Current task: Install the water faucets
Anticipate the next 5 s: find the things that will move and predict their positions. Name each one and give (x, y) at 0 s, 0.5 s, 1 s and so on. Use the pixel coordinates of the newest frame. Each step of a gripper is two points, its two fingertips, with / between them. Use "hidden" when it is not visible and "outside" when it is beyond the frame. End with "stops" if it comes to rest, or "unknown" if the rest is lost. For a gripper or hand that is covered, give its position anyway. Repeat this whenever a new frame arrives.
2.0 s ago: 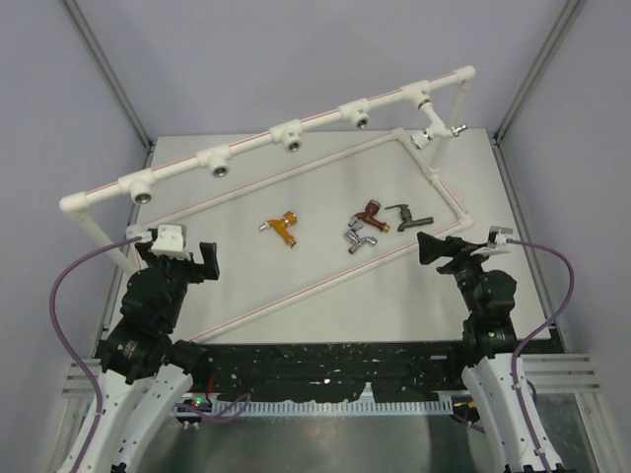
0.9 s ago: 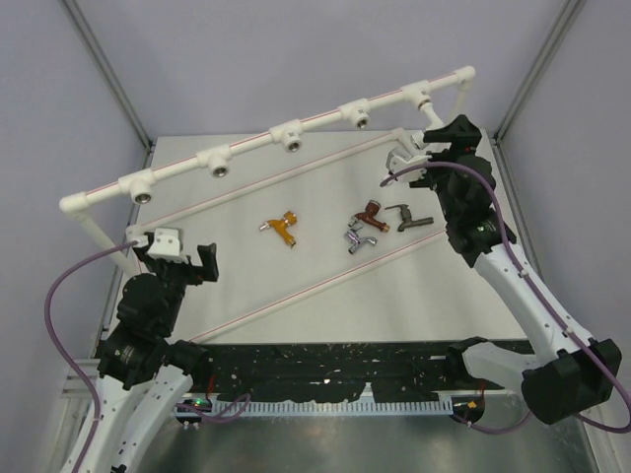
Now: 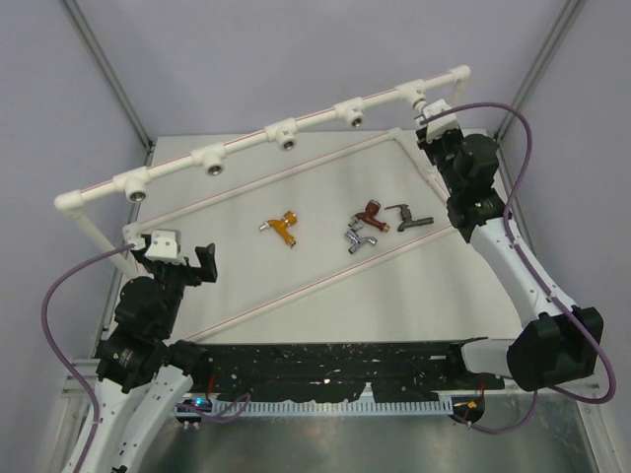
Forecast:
robot's right gripper: (430, 127)/(441, 121) (425, 113)/(422, 117) (452, 117)/(445, 131) (465, 147)/(507, 144) (449, 150)/(484, 122) (439, 133)/(462, 109) (436, 128)/(445, 127) (439, 115)/(438, 118) (460, 120)/(477, 131) (440, 121)/(470, 122) (431, 114)/(437, 117)

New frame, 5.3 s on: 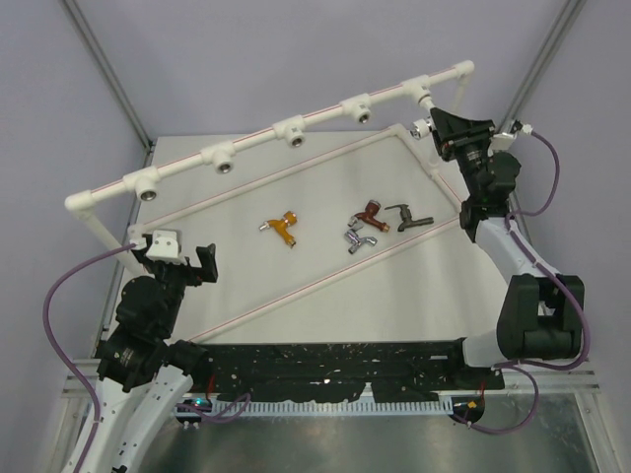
robot's right gripper: (431, 110)/(430, 116) (451, 117)/(453, 133) (468, 130)/(515, 125) (444, 140)/(470, 108) (439, 131)/(449, 105) (436, 125)/(442, 119) (433, 123)/(439, 124) (448, 105)/(450, 119) (465, 126)/(512, 119) (439, 142)/(464, 111) (436, 124)/(446, 110)

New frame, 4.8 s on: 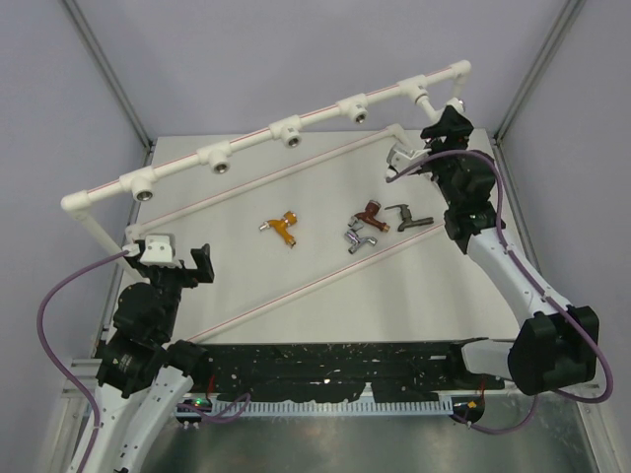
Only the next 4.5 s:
white pipe frame with sockets: (274, 190) (274, 190) (280, 189) (285, 191) stops
robot's left gripper: (165, 242)/(207, 243) (165, 242)/(207, 243) (165, 242)/(207, 243) (165, 242)/(207, 243) (166, 242)/(208, 244) (166, 243)/(208, 244) (166, 243)/(208, 244) (166, 243)/(208, 244) (153, 249)/(196, 245) (148, 265)/(189, 257)
robot's right gripper: (435, 132)/(448, 106) (434, 120)/(446, 114) (426, 112)/(426, 112) (433, 134)/(461, 132) (446, 150)/(485, 130) (444, 120)/(459, 109) (439, 115)/(454, 107) (433, 133)/(469, 124) (465, 194)/(503, 200) (464, 233)/(503, 240)

